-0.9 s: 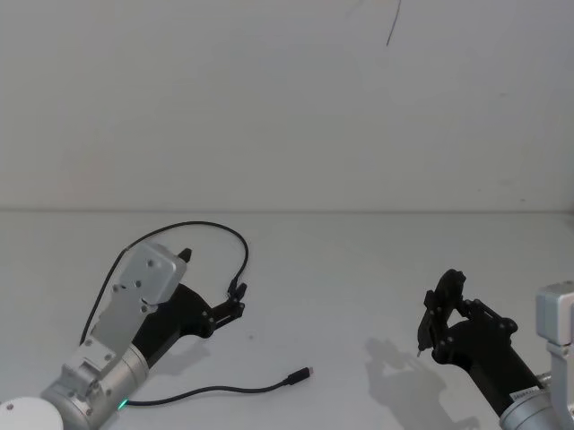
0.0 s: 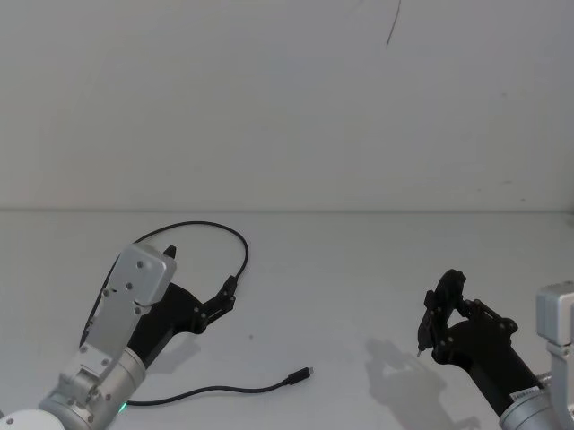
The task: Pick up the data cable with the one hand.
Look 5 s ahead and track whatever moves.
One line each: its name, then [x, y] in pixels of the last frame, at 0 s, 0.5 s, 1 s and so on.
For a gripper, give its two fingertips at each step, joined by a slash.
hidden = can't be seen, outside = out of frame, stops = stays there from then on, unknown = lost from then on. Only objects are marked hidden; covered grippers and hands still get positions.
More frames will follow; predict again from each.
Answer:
robot's left gripper: [177, 247]/[232, 279] [177, 248]/[232, 279] [184, 256]/[237, 291] [196, 272]/[240, 316] [189, 295]/[217, 346] [177, 310]/[194, 362] [186, 316]/[195, 372] [196, 327]/[205, 383] [209, 334]/[222, 385] [214, 345]/[228, 394] [224, 353]/[235, 405]

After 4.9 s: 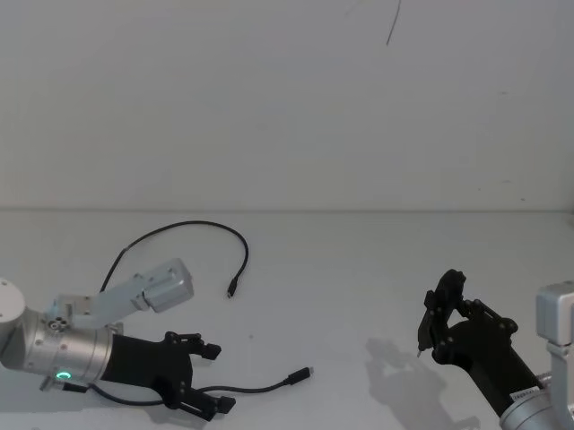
black data cable: [184, 317] [184, 317] [184, 316] [184, 315] [185, 315] [200, 309] [213, 300] [218, 295] stops
black voltage tester pen: [439, 309] [439, 309] [439, 309] [439, 309] [439, 309] [434, 295] [425, 278] [429, 242] [426, 220] [416, 226] [411, 228]
robot's left gripper: [221, 352]/[232, 403] [229, 359]/[238, 400] [233, 370]/[237, 388] [232, 377]/[233, 380] [232, 376]/[233, 380] [254, 359]/[254, 363] [271, 327]/[272, 331] [275, 315]/[276, 319] stops
robot's right gripper: [433, 297]/[449, 293] [433, 297]/[449, 293] [433, 297]/[449, 293] [433, 297]/[449, 293] [432, 297]/[449, 293] [426, 284]/[443, 279] [416, 268]/[431, 263] [421, 229]/[437, 223] [420, 208]/[436, 203] [412, 212]/[427, 209] [407, 215]/[422, 212]

